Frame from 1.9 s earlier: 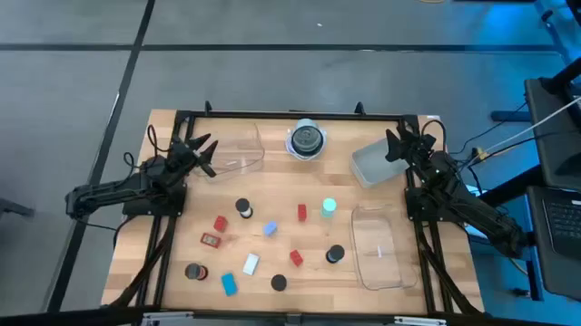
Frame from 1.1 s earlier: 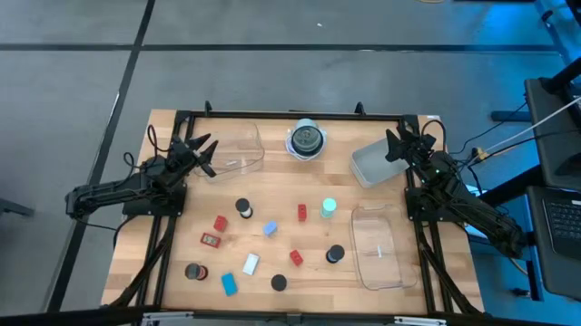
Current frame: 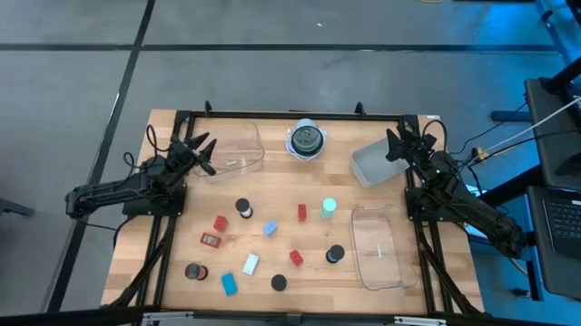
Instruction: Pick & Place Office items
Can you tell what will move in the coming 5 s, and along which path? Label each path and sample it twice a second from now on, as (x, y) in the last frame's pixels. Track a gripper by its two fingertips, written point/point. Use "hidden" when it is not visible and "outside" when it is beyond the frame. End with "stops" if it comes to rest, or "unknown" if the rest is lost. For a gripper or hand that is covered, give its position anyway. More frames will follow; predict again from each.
robot's left gripper: (210, 134)/(217, 140) (208, 131)/(215, 138) (204, 128)/(212, 134) (204, 127)/(212, 134) (204, 128)/(212, 134) (204, 128)/(212, 134) (204, 128)/(212, 134) (203, 127)/(211, 133) (200, 126)/(209, 132) stops
robot's right gripper: (388, 129)/(397, 127) (389, 128)/(397, 127) (383, 135)/(388, 128) (381, 136)/(388, 125) (355, 152)/(360, 135) (335, 169)/(336, 147) (334, 187)/(334, 167) (332, 209)/(328, 187) (329, 217)/(325, 196) (328, 216)/(325, 196) (328, 211)/(326, 200)

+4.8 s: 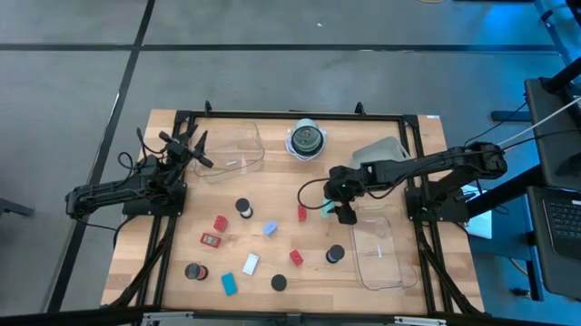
mint green bottle: (328, 207) (329, 201) (338, 181) (361, 161) (385, 147) (385, 151) stops
robot's right gripper: (328, 212)/(326, 198) (327, 211)/(326, 199) (335, 183)/(338, 173) (364, 148)/(373, 141) (380, 151)/(390, 146) (380, 152)/(391, 149) (380, 151)/(392, 147) (379, 150)/(392, 145) (364, 146)/(377, 138) (341, 183)/(344, 165) (329, 224)/(330, 206)

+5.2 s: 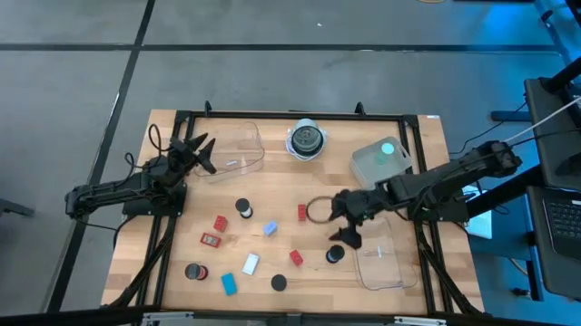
robot's right gripper: (329, 241)/(330, 221) (330, 256)/(330, 234) (333, 263)/(330, 238) (337, 266)/(331, 242) (337, 260)/(334, 242) (336, 257)/(334, 243) (336, 256)/(333, 243) (334, 257)/(333, 240) (329, 258)/(328, 237) (325, 256)/(324, 235) (324, 256)/(324, 237)

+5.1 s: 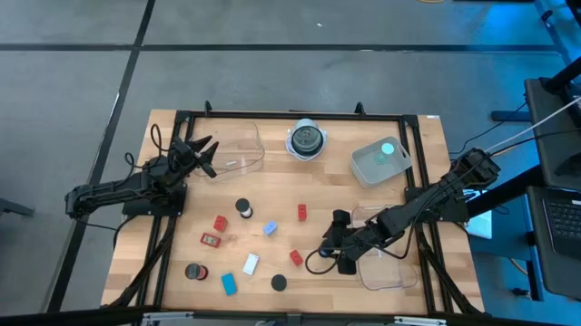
blue bottle with black cap: (327, 248) (342, 222) (357, 195) (368, 173) (363, 171) (363, 169) (362, 167) hidden hidden hidden hidden
robot's left gripper: (213, 137)/(219, 142) (213, 137)/(219, 142) (213, 137)/(219, 142) (213, 137)/(219, 142) (213, 137)/(218, 142) (211, 136)/(218, 141) (210, 135)/(217, 141) (210, 135)/(217, 141) (214, 138)/(220, 143) (224, 148)/(229, 158) (241, 163)/(245, 176)
robot's right gripper: (324, 255)/(324, 238) (324, 251)/(324, 238) (343, 190)/(352, 179) (369, 158)/(381, 152) (363, 159)/(375, 157) (361, 157)/(373, 155) (358, 157)/(370, 154) (357, 157)/(371, 154) (350, 151)/(365, 144) (345, 158)/(358, 148) (346, 157)/(359, 147)

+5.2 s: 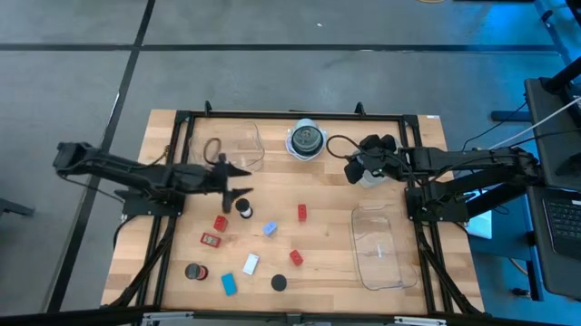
robot's left gripper: (253, 176)/(255, 190) (274, 198)/(276, 213) (278, 218)/(282, 232) (276, 213)/(281, 227) (271, 210)/(279, 222) (271, 214)/(279, 227) (269, 216)/(275, 229) (259, 217)/(265, 230) (260, 220)/(263, 228) (272, 212)/(274, 220) (256, 164)/(259, 170)

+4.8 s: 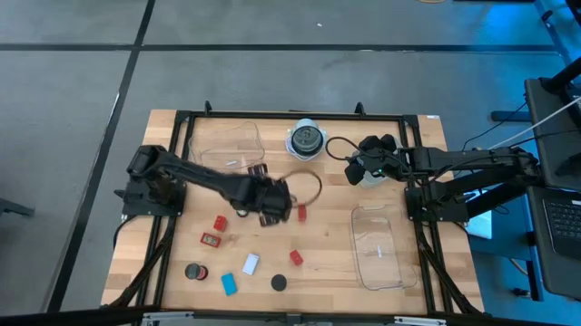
robot's left gripper: (271, 185)/(272, 192) (223, 147)/(228, 152) (216, 153)/(222, 157) (219, 153)/(224, 157) (218, 152)/(224, 157) (226, 143)/(234, 150) (243, 163)/(248, 172) (254, 179)/(257, 189) (252, 184)/(254, 195) (251, 185)/(254, 196) (251, 179)/(255, 190)
robot's right gripper: (346, 157)/(359, 147) (347, 157)/(360, 146) (347, 154)/(361, 144) (347, 154)/(361, 145) (347, 155)/(361, 145) (347, 155)/(361, 145) (344, 159)/(357, 148) (311, 187)/(320, 174) (304, 215)/(309, 201) (310, 231)/(305, 213) (302, 209)/(311, 198)

